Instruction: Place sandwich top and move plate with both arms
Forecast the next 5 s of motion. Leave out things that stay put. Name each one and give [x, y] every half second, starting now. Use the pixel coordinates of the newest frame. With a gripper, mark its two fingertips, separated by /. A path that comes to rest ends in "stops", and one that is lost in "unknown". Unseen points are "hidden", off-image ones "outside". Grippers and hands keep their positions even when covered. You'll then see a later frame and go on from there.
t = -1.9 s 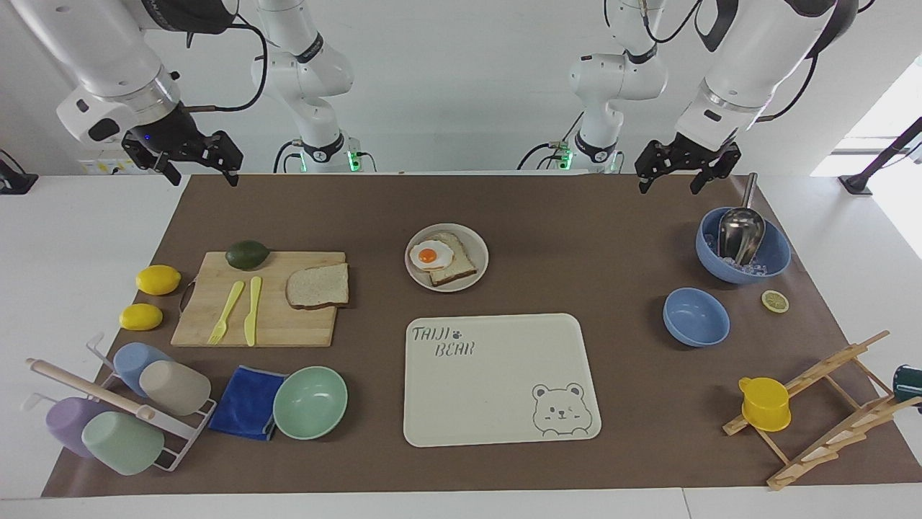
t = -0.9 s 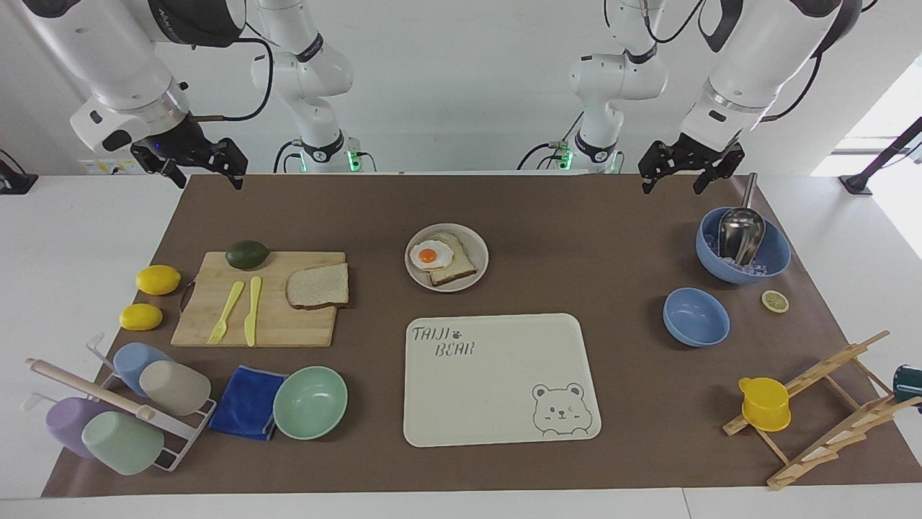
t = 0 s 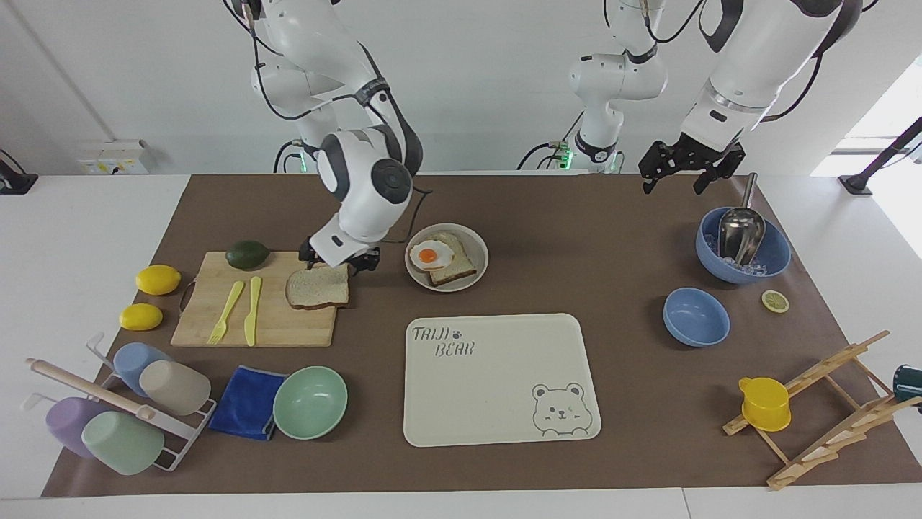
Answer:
bread slice: [318, 285] [318, 285] [318, 285] [315, 287] [336, 275] [385, 258] [422, 250] [436, 248] [441, 250] stops
robot's left gripper: [649, 189]/[697, 189] [649, 190]/[696, 189] [651, 193]/[698, 193] [649, 194]/[697, 193] [649, 194]/[697, 194] [650, 194]/[697, 194] [650, 195]/[697, 194] [650, 195]/[697, 194] [650, 197]/[697, 195] [646, 204]/[692, 202] [628, 217]/[671, 215]
robot's right gripper: [310, 267]/[351, 273] [330, 282]/[366, 286] [321, 283]/[355, 285] [331, 284]/[341, 285] [357, 266]/[361, 266] [407, 247]/[410, 248] [446, 236]/[449, 236] [451, 237]/[454, 237] [459, 239]/[462, 239] [454, 245]/[468, 245] [427, 239]/[457, 239]

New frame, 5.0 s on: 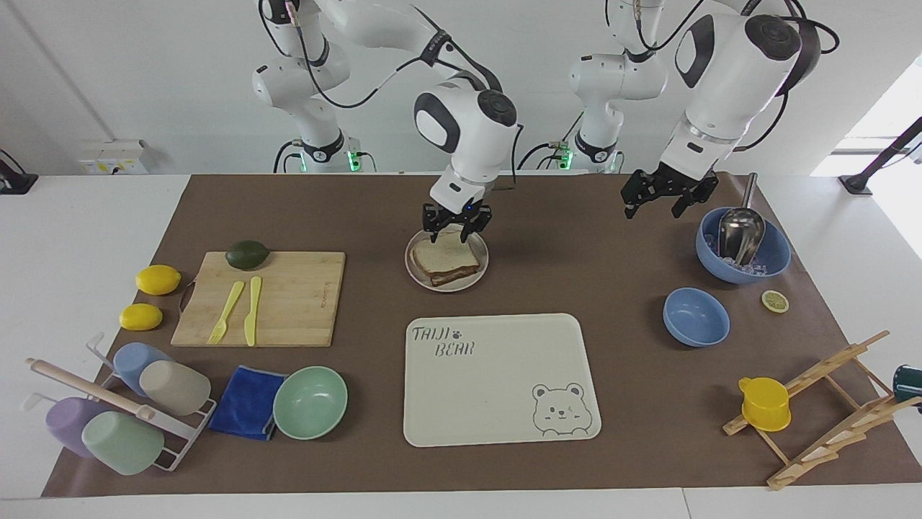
bread slice: [445, 255] [445, 255] [445, 255] [445, 255] [445, 255] [446, 254] [447, 256] [450, 261] [455, 264] [478, 289] [494, 319]
round white plate: [447, 257] [447, 257] [447, 257] [447, 257] [447, 257] [448, 257] [447, 259] [451, 264] [457, 265] [478, 290] [492, 319]
bread slice: [448, 259] [448, 259] [448, 259] [448, 259] [448, 259] [449, 259] [448, 262] [452, 268] [458, 270] [479, 294] [494, 323]
robot's left gripper: [630, 216]/[673, 214] [559, 232]/[599, 230] [491, 241]/[527, 239] [475, 250]/[505, 250] [475, 255]/[501, 255] [479, 259]/[493, 260] [482, 260]/[484, 260] [488, 264]/[490, 264] [497, 262]/[499, 261] [518, 276]/[519, 276] [540, 325]/[541, 324]
robot's right gripper: [431, 240]/[459, 240] [349, 223]/[396, 224] [236, 211]/[286, 212] [226, 196]/[278, 197] [203, 179]/[256, 180] [204, 183]/[256, 184] [199, 182]/[250, 185] [184, 182]/[235, 184] stops

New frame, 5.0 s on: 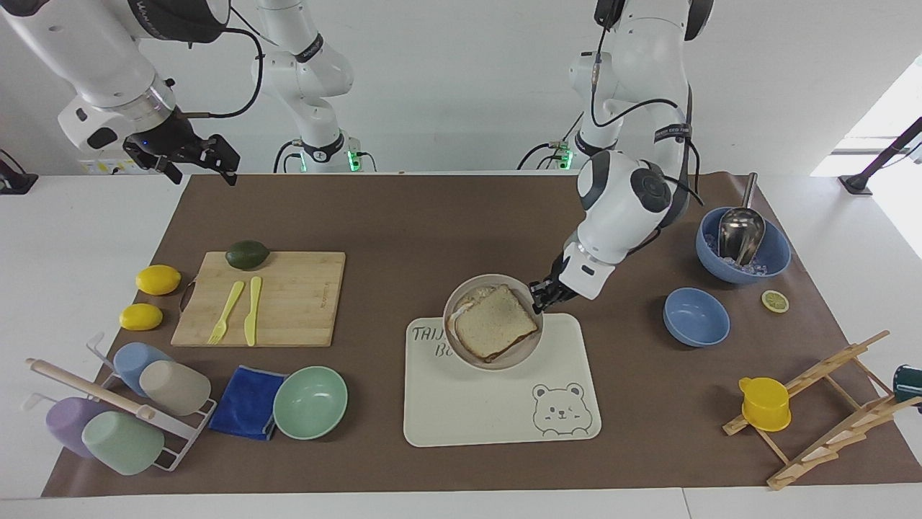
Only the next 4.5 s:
bread slice: [494, 321] [498, 358] stops
round white plate: [493, 321] [497, 358] stops
bread slice: [494, 326] [498, 362] stops
robot's left gripper: [541, 329]/[542, 328] [541, 354]/[543, 354] [541, 357]/[543, 357] [533, 358]/[556, 358] [561, 350]/[598, 350] [630, 289]/[675, 287] [681, 209]/[728, 205] [672, 193]/[718, 189] [670, 184]/[716, 180] [674, 182]/[721, 178]

